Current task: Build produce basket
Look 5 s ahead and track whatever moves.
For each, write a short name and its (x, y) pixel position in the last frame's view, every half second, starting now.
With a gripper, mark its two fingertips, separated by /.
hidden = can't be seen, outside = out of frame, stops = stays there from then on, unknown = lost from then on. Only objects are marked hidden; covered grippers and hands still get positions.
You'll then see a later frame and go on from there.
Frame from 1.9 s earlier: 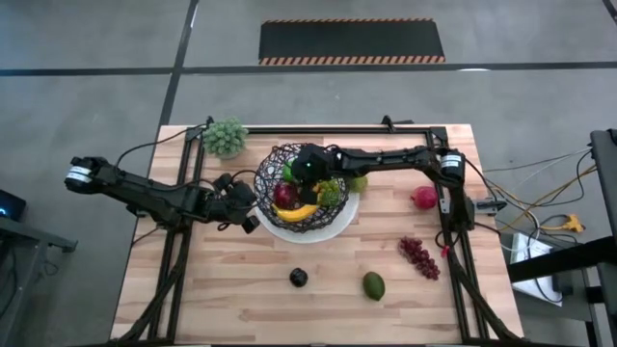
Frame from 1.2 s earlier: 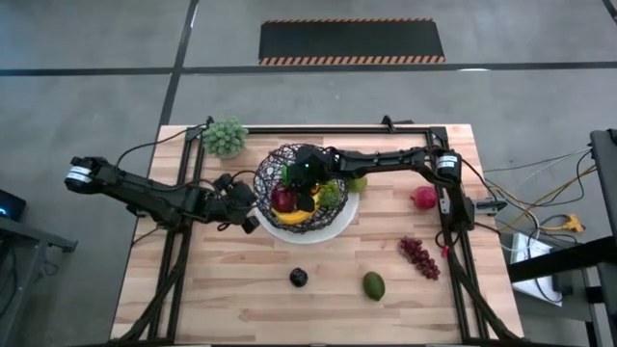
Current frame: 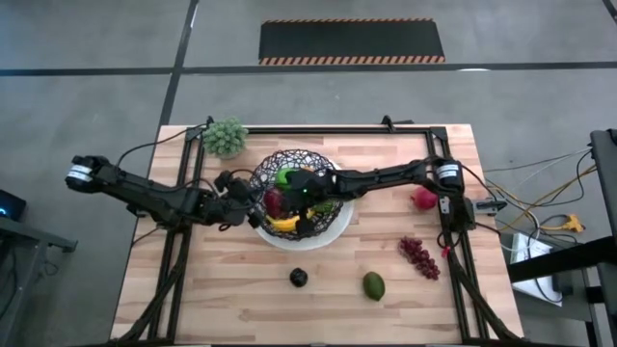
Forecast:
robot's left gripper: (262, 190)/(262, 190) (284, 217)/(284, 217) (299, 230)/(299, 230) (300, 230)/(300, 230) (299, 227)/(300, 227) (299, 214)/(299, 214) (291, 194)/(291, 194) (283, 193)/(283, 193) (286, 192)/(286, 192) stops
robot's right gripper: (280, 207)/(280, 207) (288, 198)/(288, 198) (295, 200)/(295, 200) (295, 196)/(295, 196) (296, 195)/(296, 195) (311, 195)/(311, 195) (321, 197)/(321, 197) stops

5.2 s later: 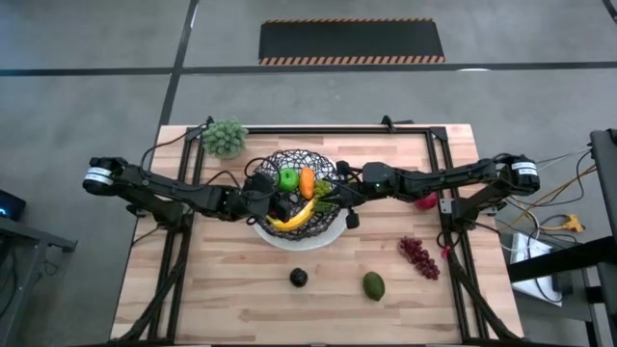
robot's left gripper: (289, 191)/(289, 191) (288, 185)/(288, 185) (289, 186)/(289, 186) (280, 194)/(280, 194) (284, 199)/(284, 199) (279, 202)/(287, 207) (269, 196)/(283, 203) (270, 195)/(284, 201) (273, 194)/(290, 202) (272, 189)/(293, 199) (271, 189)/(291, 199)

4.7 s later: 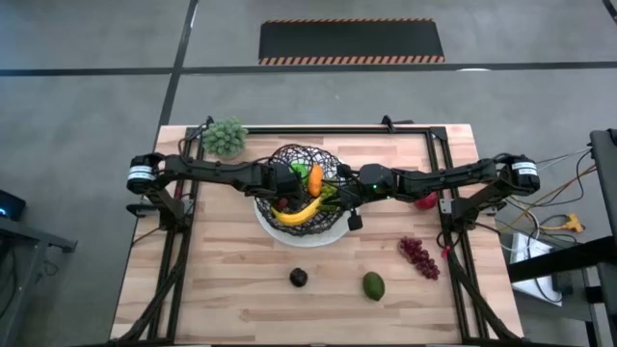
dark red apple: (284, 199) (285, 198) (285, 191) (297, 191) (303, 206) (303, 200) (305, 198) (307, 197) (307, 197) (306, 197) (303, 193)
green apple: (297, 173) (297, 173) (299, 168) (285, 182) stops
robot's left gripper: (271, 187)/(291, 197) (272, 190)/(292, 200) (281, 177)/(297, 188) (296, 182)/(306, 202) (298, 194)/(307, 215) (295, 188)/(307, 208) (297, 184)/(310, 204) (299, 182)/(314, 204) (299, 182)/(314, 205) (298, 182)/(313, 208) (280, 176)/(295, 203)
robot's right gripper: (322, 203)/(322, 203) (322, 203)/(322, 203) (322, 203)/(322, 203) (321, 199)/(321, 199) (318, 192)/(317, 188) (317, 205)/(313, 180) (313, 207)/(308, 180) (307, 206)/(303, 180) (307, 204)/(303, 183) (307, 205)/(304, 184) (307, 187)/(309, 169)

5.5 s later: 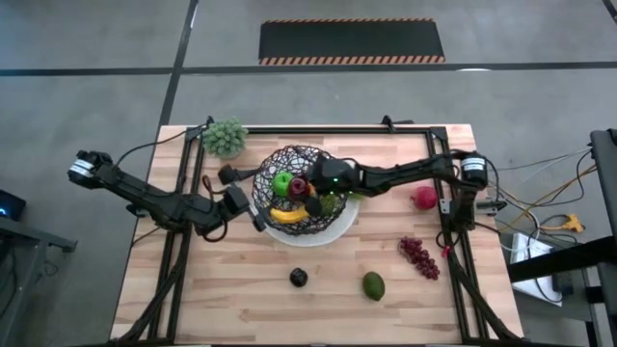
dark red apple: (300, 189) (299, 192) (295, 200) (292, 200) (292, 200) (292, 200) (292, 200) (291, 199) (290, 198) (286, 198) (279, 200)
robot's left gripper: (264, 169)/(281, 195) (264, 169)/(281, 195) (264, 169)/(281, 195) (266, 171)/(282, 196) (285, 184)/(299, 203) (278, 190)/(295, 201) (274, 193)/(291, 204) (280, 190)/(295, 201) (287, 189)/(298, 196) (278, 189)/(289, 197) (264, 191)/(275, 201)
robot's right gripper: (292, 195)/(297, 178) (290, 199)/(295, 181) (290, 199)/(296, 180) (296, 196)/(299, 177) (327, 192)/(329, 179) (340, 193)/(341, 181) stops

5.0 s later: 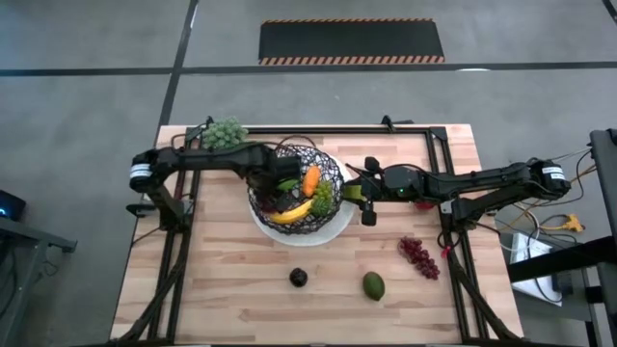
green pear: (354, 191) (354, 191) (354, 191) (354, 191) (354, 191) (355, 193) (355, 193) (355, 192) (355, 191) (351, 183) (345, 169)
robot's left gripper: (264, 191)/(275, 201) (278, 186)/(287, 197) (288, 185)/(296, 195) (289, 184)/(297, 196) (289, 175)/(298, 191) (309, 192)/(313, 214) (297, 207)/(297, 231) (286, 202)/(287, 226) (286, 203)/(286, 226) (284, 199)/(285, 223) (283, 197)/(285, 220)
robot's right gripper: (341, 197)/(342, 186) (341, 198)/(342, 186) (341, 198)/(342, 186) (342, 198)/(342, 187) (342, 198)/(342, 187) (340, 197)/(342, 186) (341, 199)/(344, 189) (356, 196)/(359, 182) (352, 191)/(357, 176) (345, 193)/(350, 181) (355, 185)/(359, 177)

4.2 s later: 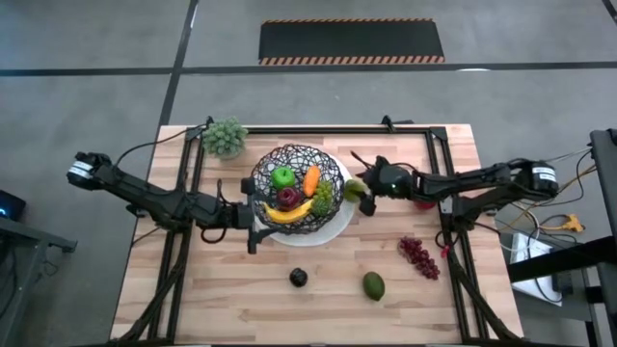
green pear: (355, 191) (348, 178) (342, 164) (325, 158) (304, 162) (299, 165) (295, 166) (293, 169) stops
robot's left gripper: (285, 201)/(286, 224) (284, 199)/(285, 223) (275, 187)/(280, 210) (266, 183)/(271, 206) (266, 183)/(271, 206) (266, 183)/(271, 207) (266, 183)/(271, 206) (266, 183)/(271, 207) (266, 183)/(271, 206) (276, 191)/(280, 213) (292, 197)/(297, 220)
robot's right gripper: (349, 190)/(354, 177) (346, 191)/(349, 183) (361, 164)/(366, 156) (317, 156)/(322, 148) (294, 161)/(299, 152) (294, 162)/(300, 153) (293, 164)/(301, 153) (300, 163)/(302, 159) (306, 164)/(306, 164) (302, 167)/(302, 167) (320, 205)/(320, 205)

